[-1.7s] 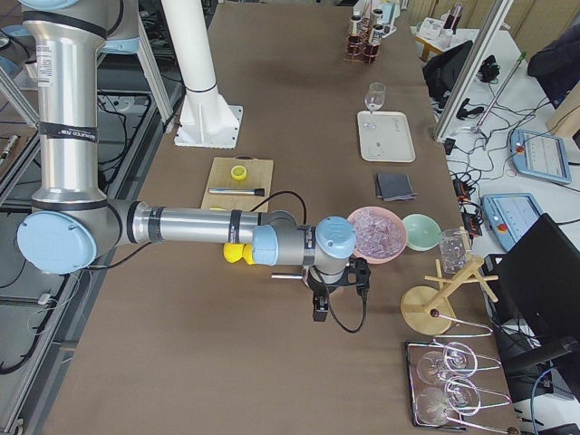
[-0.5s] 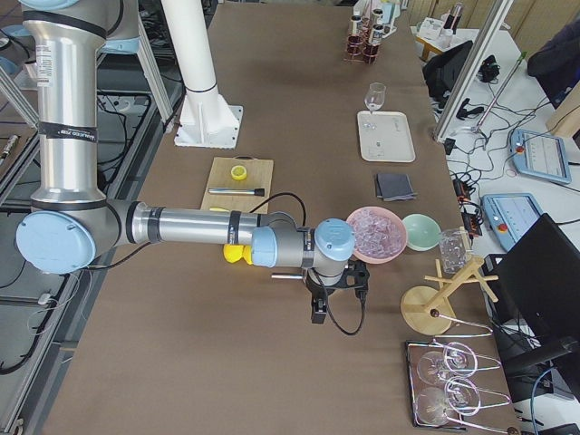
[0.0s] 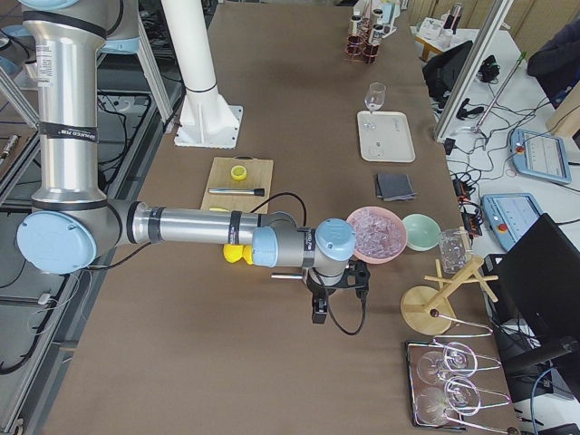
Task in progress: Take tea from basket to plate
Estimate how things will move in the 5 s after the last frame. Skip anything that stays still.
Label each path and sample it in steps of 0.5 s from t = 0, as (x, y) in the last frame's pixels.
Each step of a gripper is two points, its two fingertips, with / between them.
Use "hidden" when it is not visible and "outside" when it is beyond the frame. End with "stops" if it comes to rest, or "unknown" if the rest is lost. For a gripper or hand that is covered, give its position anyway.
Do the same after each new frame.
copper wire basket: (362, 43) (362, 43) (362, 43) (362, 43) (362, 43) (362, 43) (362, 43) (358, 38) (354, 33) (346, 40) (337, 51)
tea bottle with white cap: (372, 43) (372, 43) (372, 43) (372, 43) (372, 43) (372, 43) (372, 43) (369, 39) (365, 34) (359, 40) (352, 51)
tea bottle with white cap: (354, 36) (354, 36) (354, 36) (354, 36) (354, 36) (354, 36) (354, 36) (350, 31) (346, 26) (338, 31) (329, 41)
tea bottle with white cap: (373, 32) (373, 32) (373, 32) (373, 32) (373, 32) (373, 32) (373, 32) (369, 27) (365, 21) (357, 25) (348, 34)
robot's left gripper: outside outside outside outside outside outside (363, 1)/(370, 2) outside/(367, 0) outside outside (343, 0)/(348, 0)

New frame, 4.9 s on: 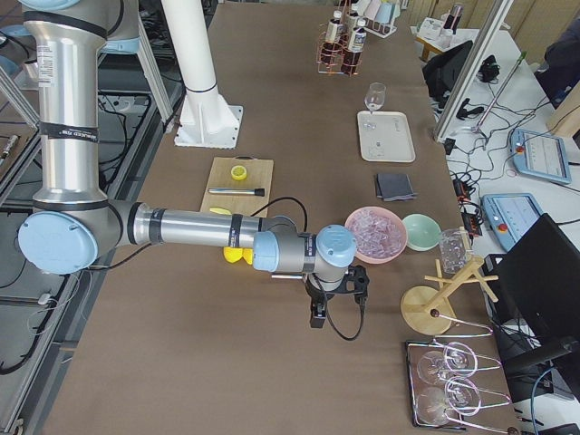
copper wire basket: (339, 49) (327, 63) (314, 77) (306, 89) (304, 93) (304, 100) (306, 107) (307, 112) (309, 115) stops
tea bottle with white cap: (353, 49) (341, 66) (328, 82) (318, 95) (317, 99) (317, 106) (319, 113) (320, 119) (322, 121) stops
tea bottle with white cap: (331, 39) (318, 54) (306, 70) (297, 81) (296, 86) (296, 92) (297, 99) (299, 105) (300, 108) stops
tea bottle with white cap: (350, 32) (338, 46) (326, 60) (318, 71) (317, 75) (317, 81) (318, 89) (320, 94) (321, 97) stops
robot's left gripper: outside (330, 21)/(335, 21) (314, 35)/(319, 36) (309, 45)/(314, 45) (309, 52)/(313, 53) (312, 59)/(317, 59) (311, 65)/(316, 65) (312, 69)/(317, 69) stops
robot's right gripper: (314, 290)/(313, 321) (314, 289)/(314, 320) (316, 287)/(316, 318) (316, 286)/(317, 317) (318, 282)/(319, 312) (322, 278)/(326, 308) (329, 269)/(338, 298) (332, 228)/(346, 252) (329, 185)/(347, 204) (319, 141)/(337, 158) (319, 104)/(338, 119)

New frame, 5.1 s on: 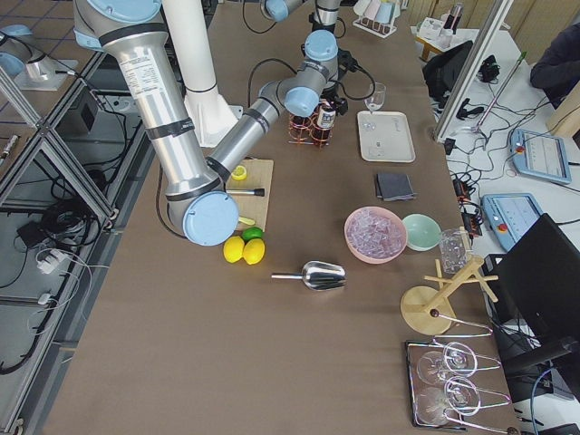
robot's right gripper: (318, 100)/(337, 115) (307, 89)/(326, 100) (308, 90)/(327, 100) (318, 94)/(336, 103) (323, 97)/(339, 105) (321, 97)/(337, 105) (319, 98)/(333, 106) (320, 100)/(331, 105) (321, 100)/(333, 105) stops

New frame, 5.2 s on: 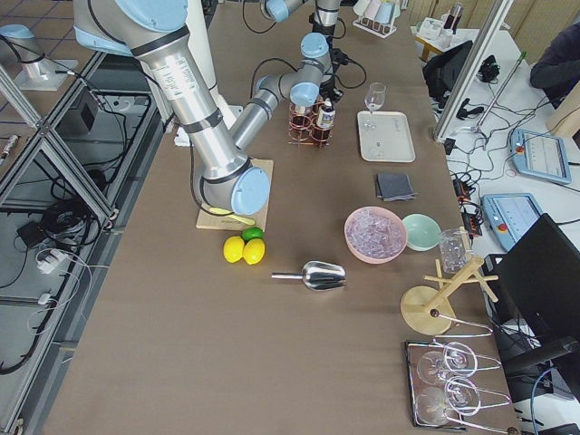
tea bottle with white cap: (324, 122) (322, 120) (321, 119) (320, 116) (326, 107) (330, 99) (337, 93) (358, 94) (378, 96) (388, 104) (396, 112)
robot's right gripper: (325, 101)/(332, 105) (323, 98)/(330, 101) (319, 94)/(326, 98) (321, 92)/(328, 95) (327, 84)/(334, 88) (332, 72)/(340, 76) (339, 65)/(347, 70) (356, 65)/(363, 69) (382, 68)/(390, 72) (399, 78)/(407, 82) (401, 86)/(408, 90)

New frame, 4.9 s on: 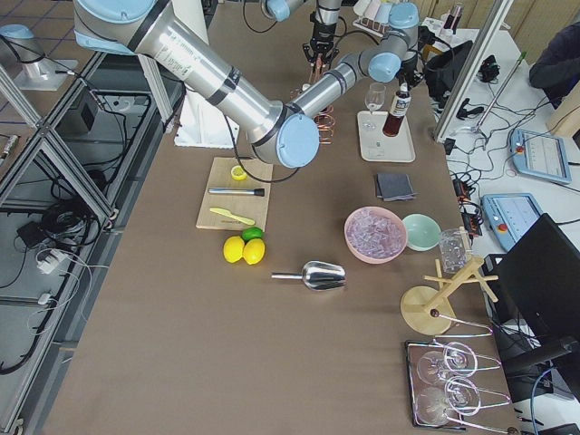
copper wire basket: (313, 117) (323, 92) (325, 72) (323, 55) (321, 37) (329, 36) (332, 38) (335, 37) (346, 35) (354, 34) (354, 37)
tea bottle with white cap: (396, 111) (395, 114) (396, 110) (399, 101) (402, 93) (400, 98) (394, 112) (388, 123) (387, 127) stops
tea bottle with white cap: (303, 109) (313, 83) (316, 64) (315, 48) (315, 31) (323, 29) (326, 30) (330, 30) (340, 28) (348, 27) (347, 29)
tea bottle with white cap: (323, 97) (331, 72) (335, 55) (335, 41) (335, 28) (343, 25) (347, 27) (349, 28) (357, 24) (363, 22) (363, 24)
robot's left gripper: (314, 72)/(319, 72) (323, 44)/(328, 44) (326, 17)/(331, 17) outside outside outside outside outside outside outside outside
robot's right gripper: (401, 86)/(408, 90) (398, 91)/(405, 95) (400, 79)/(407, 83) (402, 64)/(409, 68) (405, 65)/(412, 70) (405, 74)/(412, 78) (397, 93)/(403, 98) (396, 99)/(402, 103) (391, 102)/(398, 106) (388, 105)/(395, 109) (379, 96)/(393, 105)

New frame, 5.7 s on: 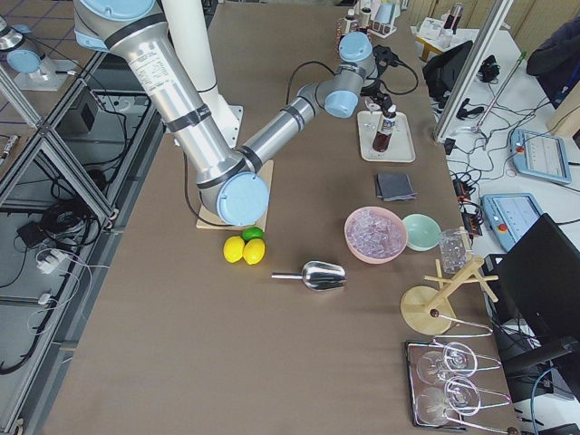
robot's left gripper: outside outside outside outside outside outside outside/(319, 2) stops
robot's right gripper: (364, 96)/(384, 109) (349, 126)/(365, 146) (334, 198)/(343, 224) (316, 263)/(317, 295) (309, 280)/(309, 312) (311, 281)/(311, 314) stops

